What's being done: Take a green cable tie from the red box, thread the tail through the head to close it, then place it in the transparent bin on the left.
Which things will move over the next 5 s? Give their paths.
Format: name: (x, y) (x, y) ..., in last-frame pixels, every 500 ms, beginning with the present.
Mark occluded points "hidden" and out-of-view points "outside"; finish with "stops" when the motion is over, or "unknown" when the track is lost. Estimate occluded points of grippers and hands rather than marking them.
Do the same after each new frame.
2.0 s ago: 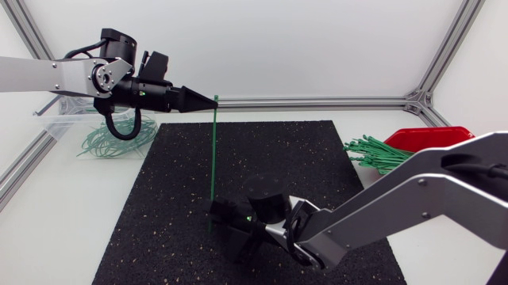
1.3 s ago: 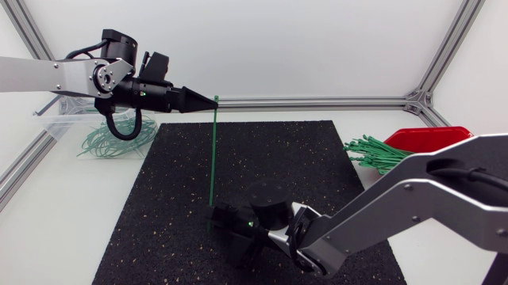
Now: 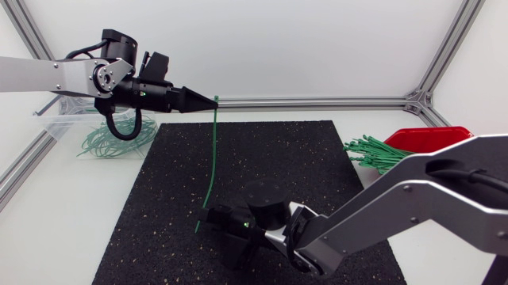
green cable tie: (211, 165) (216, 154) (227, 146) (239, 142) (244, 143) (245, 143) (247, 143) (242, 141) (242, 138) (253, 132) (263, 136)
robot's left gripper: (211, 106) (208, 104) (216, 94) (229, 97) (234, 99) (234, 103) (234, 103) (232, 109) (225, 105) (228, 102) (234, 106)
robot's right gripper: (204, 213) (204, 203) (217, 184) (237, 181) (241, 179) (245, 182) (247, 178) (243, 168) (241, 139) (258, 121) (267, 119)

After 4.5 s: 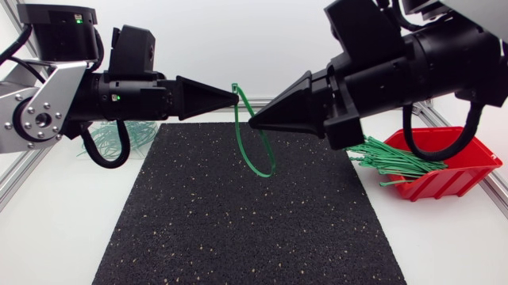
green cable tie: (253, 132) (263, 136) (266, 128) (271, 134) (271, 137) (270, 131) (270, 123) (271, 116) (271, 110) (270, 107) (269, 104)
robot's left gripper: (228, 102) (234, 106) (234, 98) (235, 99) (234, 95) (235, 90) (240, 78) (240, 71) (240, 65) (236, 67) (235, 65)
robot's right gripper: (258, 121) (267, 119) (266, 104) (268, 111) (277, 107) (263, 93) (263, 83) (263, 77) (254, 66) (248, 56) (257, 45)

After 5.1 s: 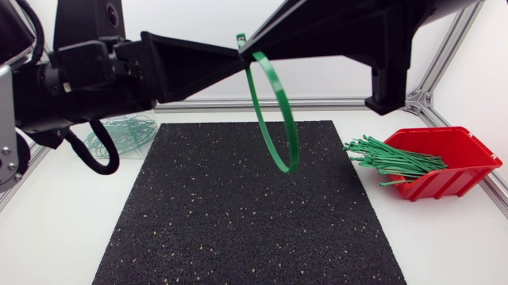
green cable tie: (268, 104) (264, 102) (264, 101) (265, 106) (256, 99) (247, 92) (240, 89) (233, 90) (227, 90) (232, 103) (237, 116)
robot's left gripper: (235, 64) (235, 65) (232, 65) (234, 74) (235, 69) (231, 63) (226, 67) (227, 76) (206, 70) (219, 92) (223, 96)
robot's right gripper: (257, 46) (250, 49) (253, 45) (252, 41) (250, 36) (234, 34) (225, 40) (224, 43) (256, 49) (259, 64) (237, 59)

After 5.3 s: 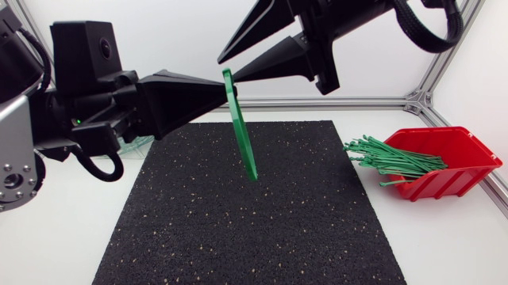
green cable tie: (240, 123) (241, 126) (241, 128) (240, 130) (240, 131) (240, 131) (237, 134) (232, 137) (229, 136) (233, 136) (214, 112)
robot's left gripper: (223, 96) (225, 97) (223, 97) (222, 100) (222, 101) (222, 101) (222, 101) (220, 105) (219, 109) (219, 113) (207, 104)
robot's right gripper: (232, 65) (233, 68) (231, 64) (232, 65) (234, 59) (229, 59) (232, 67) (232, 69) (231, 78) (240, 83) (273, 88)

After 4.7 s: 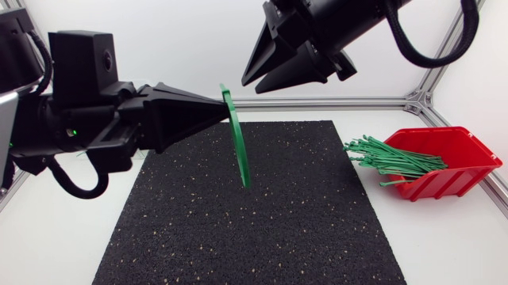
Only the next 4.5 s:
green cable tie: (237, 135) (198, 96) (129, 78) (87, 58) (84, 88) (96, 134) (98, 138) stops
robot's left gripper: (220, 114) (180, 80) (111, 64) (71, 44) (66, 59) (67, 56) (62, 56) (59, 94) (55, 128) (58, 156)
robot's right gripper: (253, 82) (288, 95) (331, 82) (364, 74) (380, 82) (415, 66) (459, 86) (487, 114) (488, 141) (449, 163)

